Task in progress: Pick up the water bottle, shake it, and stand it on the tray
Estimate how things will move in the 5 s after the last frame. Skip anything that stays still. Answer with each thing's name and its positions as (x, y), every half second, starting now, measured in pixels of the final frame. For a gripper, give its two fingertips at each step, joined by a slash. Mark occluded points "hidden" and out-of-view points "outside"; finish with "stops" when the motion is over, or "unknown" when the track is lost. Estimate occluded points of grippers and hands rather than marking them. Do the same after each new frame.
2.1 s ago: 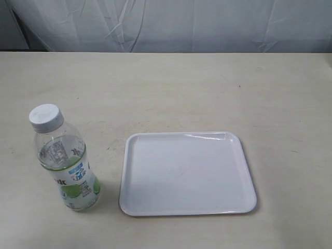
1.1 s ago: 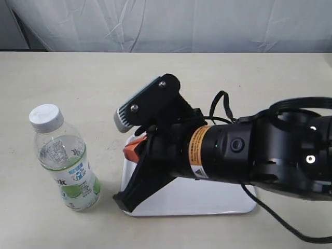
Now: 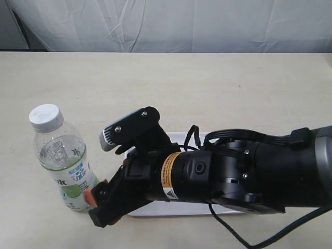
clear water bottle with white cap: (65, 159) (65, 159) (65, 159) (65, 158) (94, 145) (164, 113) (218, 84) (221, 77) (208, 76) (213, 93) (219, 104)
robot's right gripper: (88, 193)/(124, 164) (59, 211)/(103, 164) (42, 189)/(88, 147) (34, 184)/(81, 145) (57, 176)/(85, 153) (179, 129)/(206, 121) (172, 119)/(199, 101) (179, 108)/(209, 91) (187, 154)/(216, 139) (202, 152)/(231, 136) (245, 107)/(281, 99)

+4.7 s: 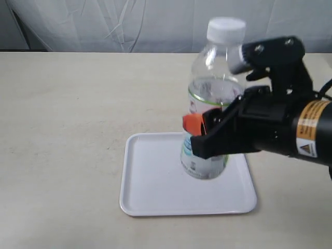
clear water bottle with white cap: (214, 101) (222, 107) (229, 113) (231, 91) (248, 71) (236, 92) (204, 115) (204, 121) (203, 127) (202, 131) (202, 131)
robot's right gripper: (185, 118)/(217, 104) (200, 115)/(231, 97) (200, 65)/(236, 56) (185, 92)/(216, 78) (242, 84)/(272, 85) (204, 94)/(232, 83) (182, 130)/(205, 113) (179, 142)/(201, 126) (184, 146)/(205, 129) (184, 146)/(205, 130) (181, 151)/(210, 134)

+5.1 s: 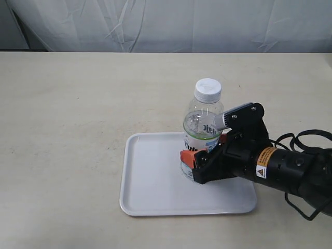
robot's right gripper: (183, 155)/(212, 139) (194, 171)/(224, 158) (230, 178)/(230, 178) (251, 150)/(252, 150) (264, 138)/(264, 138) outside outside outside stops

